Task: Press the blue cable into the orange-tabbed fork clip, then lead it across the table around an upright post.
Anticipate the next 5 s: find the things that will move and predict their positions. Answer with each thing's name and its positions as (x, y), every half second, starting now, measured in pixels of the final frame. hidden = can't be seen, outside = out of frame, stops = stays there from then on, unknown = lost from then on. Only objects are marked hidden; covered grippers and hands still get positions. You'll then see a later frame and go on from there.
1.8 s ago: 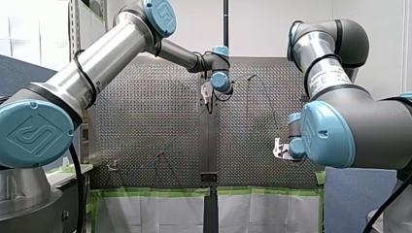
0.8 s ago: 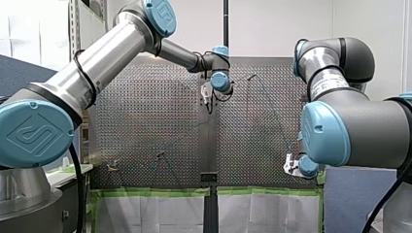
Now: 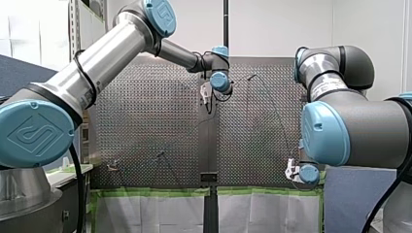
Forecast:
robot's left gripper: (228, 89) (226, 90) (230, 92) (229, 90) (230, 96) (229, 97) (233, 90) (242, 67) (246, 62) (248, 69) (249, 67)
robot's right gripper: (310, 177) (307, 169) (308, 170) stops

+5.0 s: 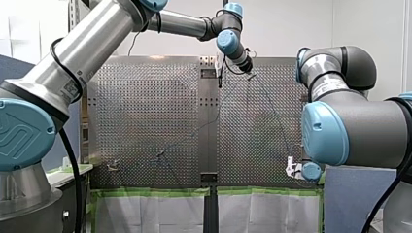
robot's left gripper: (249, 67) (247, 65) (248, 64) (244, 65) (243, 65) (242, 65) (241, 65) (242, 67) (245, 55) (237, 38) (231, 33)

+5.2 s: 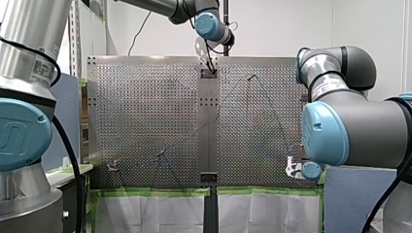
robot's left gripper: (229, 38) (224, 51) (222, 63) (220, 75) (216, 88) (208, 104) (198, 120) (185, 132) (178, 142) stops

